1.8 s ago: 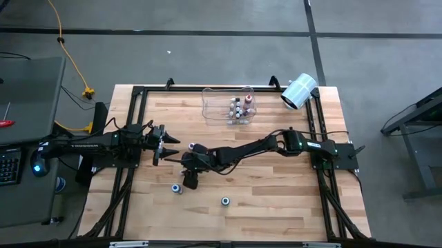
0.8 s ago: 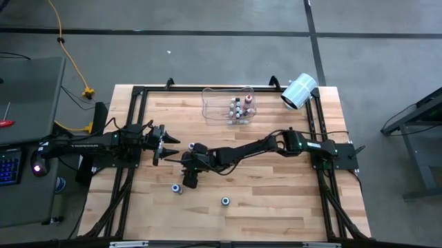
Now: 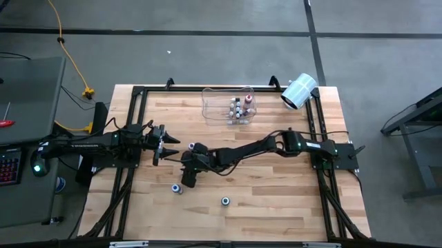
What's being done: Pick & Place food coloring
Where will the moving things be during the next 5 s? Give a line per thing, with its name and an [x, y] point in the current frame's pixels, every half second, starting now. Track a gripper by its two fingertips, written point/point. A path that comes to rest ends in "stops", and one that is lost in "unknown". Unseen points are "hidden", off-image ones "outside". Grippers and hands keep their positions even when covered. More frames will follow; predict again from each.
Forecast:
right gripper: [180, 169]/[183, 163] [180, 171]/[182, 165] [180, 171]/[182, 165] [181, 172]/[182, 165] [182, 175]/[183, 167] [182, 178]/[183, 170] [183, 182]/[183, 173] [185, 186]/[185, 176] [183, 184]/[184, 174] [181, 180]/[181, 173] [180, 180]/[180, 175]

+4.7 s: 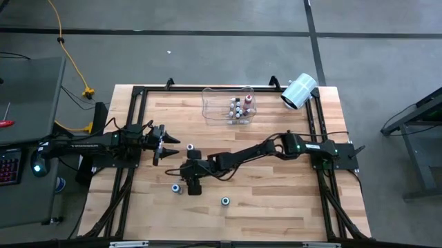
right gripper: [180, 180]/[181, 174] [180, 180]/[180, 176] [180, 180]/[181, 175] [183, 176]/[184, 171] [186, 172]/[187, 168] [195, 161]/[196, 157] [207, 147]/[209, 143] [222, 108]/[224, 105] [232, 101]/[235, 98] stops

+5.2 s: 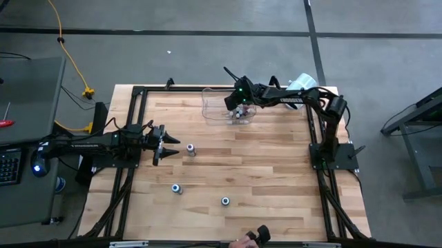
right gripper: [232, 103]/[235, 100] [232, 101]/[239, 95] [231, 132]/[235, 124] [228, 159]/[230, 149] [218, 172]/[221, 163] [212, 184]/[215, 174] [224, 210]/[224, 199] [238, 206]/[239, 196] [232, 205]/[233, 194] [226, 205]/[226, 191] [222, 206]/[223, 192]

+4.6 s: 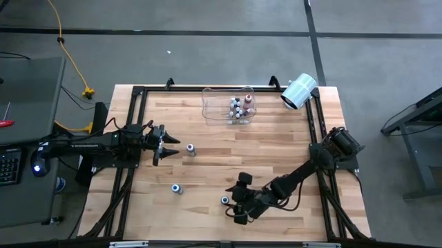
green food coloring bottle: [225, 201] [225, 201] [225, 201] [225, 201] [225, 202] [226, 196] [220, 150] [214, 113] hidden hidden hidden
right gripper: [224, 205]/[225, 190] [222, 207]/[223, 193] [222, 205]/[222, 196] [221, 205]/[222, 197] [221, 205]/[222, 197] [222, 199]/[222, 191] [215, 153]/[218, 145] [210, 115]/[214, 108] [209, 98]/[214, 92] [213, 99]/[219, 94] [214, 102]/[221, 98]

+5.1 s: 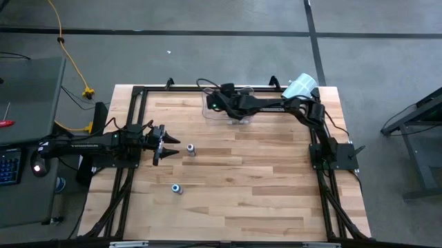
right gripper: [215, 103]/[222, 99] [214, 105]/[221, 100] [212, 105]/[223, 98] [210, 101]/[222, 94] [207, 111]/[216, 102] [210, 137]/[215, 126] [217, 151]/[221, 140] [207, 152]/[211, 141] [192, 153]/[196, 143] [189, 153]/[194, 143] [189, 152]/[193, 142]

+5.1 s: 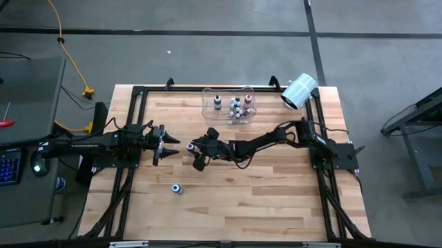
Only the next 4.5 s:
purple food coloring bottle: [191, 149] [191, 149] [191, 149] [191, 149] [192, 151] [193, 153] [198, 154] [204, 152] [207, 137] [208, 117]
right gripper: [189, 152]/[193, 142] [186, 149]/[191, 140] [187, 149]/[191, 141] [187, 150]/[191, 142] [188, 152]/[191, 144] [190, 155]/[193, 147] [195, 155]/[197, 147] [201, 154]/[204, 146] [204, 139]/[208, 131] [206, 120]/[211, 112]

